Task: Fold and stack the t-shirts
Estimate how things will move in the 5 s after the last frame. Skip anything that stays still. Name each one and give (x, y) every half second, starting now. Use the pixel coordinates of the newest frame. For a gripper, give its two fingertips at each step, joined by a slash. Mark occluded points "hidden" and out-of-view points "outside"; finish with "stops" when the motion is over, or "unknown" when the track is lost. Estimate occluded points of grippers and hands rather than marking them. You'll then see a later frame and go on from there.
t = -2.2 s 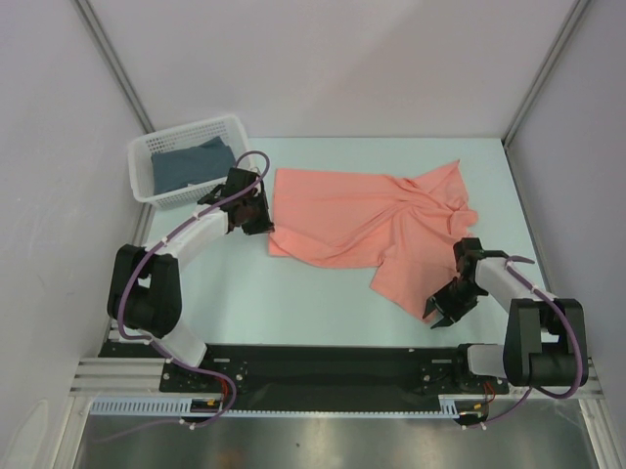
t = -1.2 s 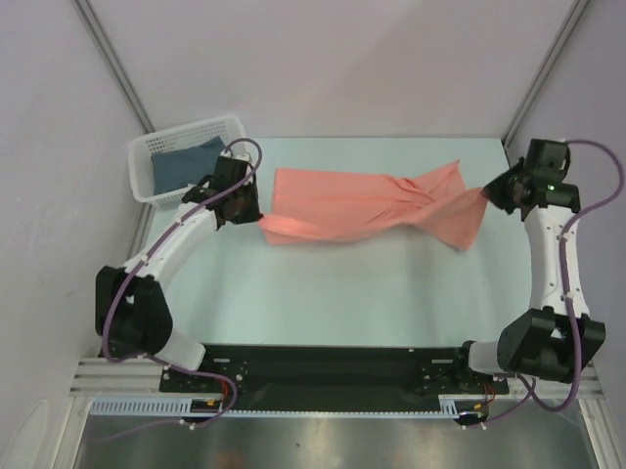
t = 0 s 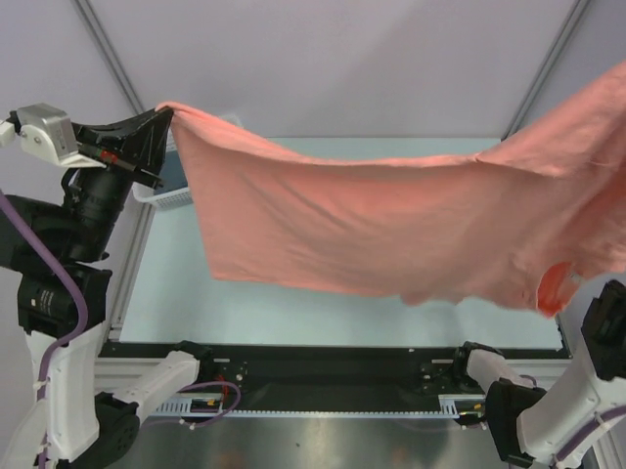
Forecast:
salmon pink t-shirt: (421, 210) (396, 229) (399, 226) (399, 226) (399, 229) (398, 232) stops
robot's left gripper: (171, 103)/(171, 103) (251, 115)/(251, 115) (284, 150)/(284, 150) (287, 147)/(287, 147) (284, 152)/(284, 152) (281, 165)/(281, 165) (283, 172)/(283, 172) (281, 182)/(281, 182) (273, 183)/(281, 181) (287, 186)/(294, 185) (297, 167)/(303, 167)
robot's right gripper: outside (551, 77)/(551, 77) (498, 126)/(498, 126) (481, 140)/(481, 140) (489, 156)/(489, 156) (495, 184)/(495, 184) (486, 201)/(486, 201) (484, 206)/(484, 206) (481, 225)/(481, 225) (489, 213)/(509, 231) (491, 184)/(498, 190)

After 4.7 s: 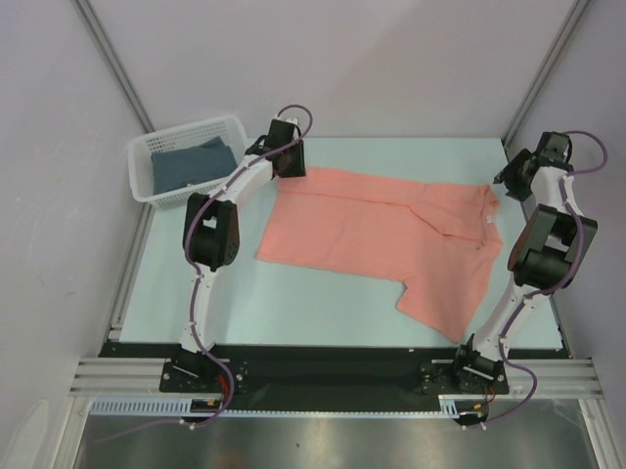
robot's left gripper: (296, 174)/(304, 174) (297, 173)/(302, 172) (290, 169)/(296, 168) (290, 177)/(295, 176) (290, 177)/(295, 176) (285, 179)/(292, 178) (304, 221)/(311, 222) (300, 238)/(308, 239) stops
robot's right gripper: (496, 183)/(507, 193) (486, 186)/(494, 194) (482, 193)/(490, 199) (479, 194)/(485, 198) (492, 197)/(492, 197) (498, 182)/(514, 194) (467, 219)/(476, 225) (442, 232)/(442, 232) (446, 236)/(448, 237) (453, 217)/(455, 218) (455, 193)/(469, 203)

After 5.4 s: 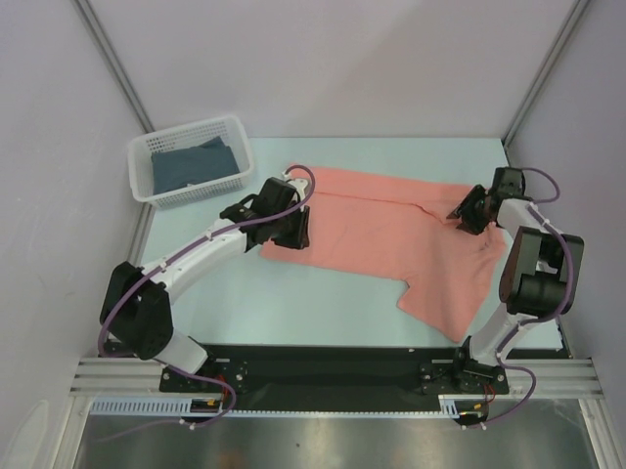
robot's left gripper: (300, 242)/(307, 243) (300, 244)/(307, 245) (299, 244)/(306, 245) (299, 243)/(306, 245) (297, 241)/(305, 242) (298, 242)/(305, 243) (294, 240)/(301, 241) (316, 242)/(321, 243) (326, 246)/(332, 247) (322, 245)/(328, 246) (321, 248)/(327, 250)
robot's right gripper: (449, 217)/(458, 226) (434, 216)/(446, 228) (435, 204)/(446, 215) (436, 199)/(441, 205) (437, 212)/(437, 212) (429, 224)/(429, 224) (429, 221)/(436, 237) (473, 233)/(476, 236) (473, 240)/(480, 246) (474, 235)/(477, 237) (479, 234)/(479, 234)

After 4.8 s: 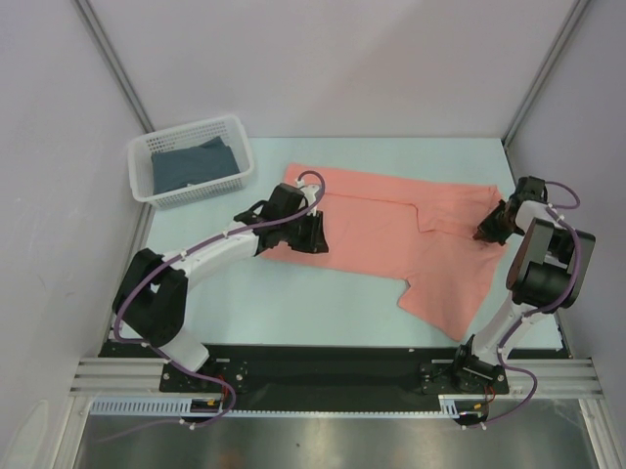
robot's left gripper: (321, 248)/(327, 249) (321, 248)/(327, 250) (321, 246)/(328, 247) (335, 238)/(340, 238) (324, 242)/(329, 242) (316, 241)/(321, 242) stops
robot's right gripper: (476, 237)/(476, 237) (475, 242)/(475, 242) (475, 243)/(482, 250) (437, 197)/(442, 199) (412, 219)/(421, 220) (416, 225)/(423, 224) (418, 227)/(422, 227) (421, 231)/(421, 231) (424, 228)/(424, 228) (429, 229)/(429, 229) (420, 232)/(421, 232)

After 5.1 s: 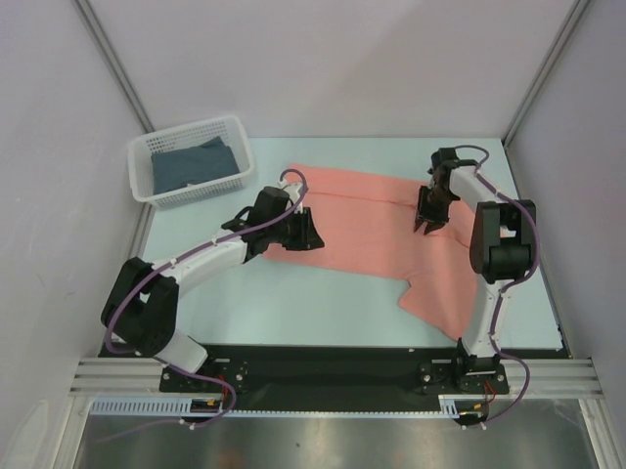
robot's left gripper: (317, 244)/(322, 244) (316, 244)/(322, 244) (310, 244)/(316, 244) (295, 236)/(301, 235) (279, 240)/(285, 238) (267, 248)/(276, 245) (261, 263)/(270, 257) (260, 261)/(268, 254) (263, 256)/(264, 255) stops
robot's right gripper: (417, 231)/(425, 233) (434, 221)/(434, 221) (445, 227)/(446, 230) (461, 232)/(462, 236) (471, 237)/(474, 243) (476, 242)/(481, 250) (464, 236)/(482, 255) (471, 259)/(491, 279) (485, 282)/(502, 299) (468, 314)/(475, 321) (466, 313)/(469, 318)

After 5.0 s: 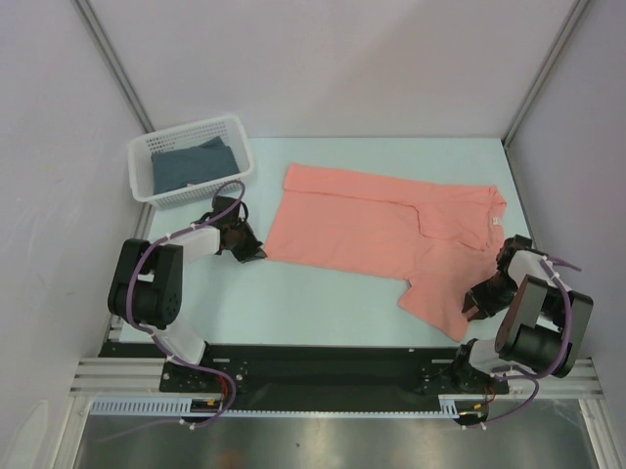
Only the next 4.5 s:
salmon pink t-shirt: (399, 235) (398, 235) (392, 229) (389, 219) (389, 214) stops
robot's left gripper: (264, 255)/(264, 255) (262, 256)/(262, 256) (254, 253)/(254, 253) (261, 221)/(261, 221) (269, 200)/(269, 200) (275, 193)/(275, 193) (277, 192)/(277, 192) (259, 192)/(278, 186) (274, 208)/(295, 207) (270, 220)/(288, 213)
robot's right gripper: (465, 312)/(470, 319) (467, 316)/(467, 316) (479, 285)/(479, 285) (489, 231)/(489, 231) (486, 216)/(486, 216) (484, 215)/(484, 215) (484, 210)/(484, 210) (500, 199)/(517, 215) (478, 240)/(494, 260) (475, 249)/(485, 272)

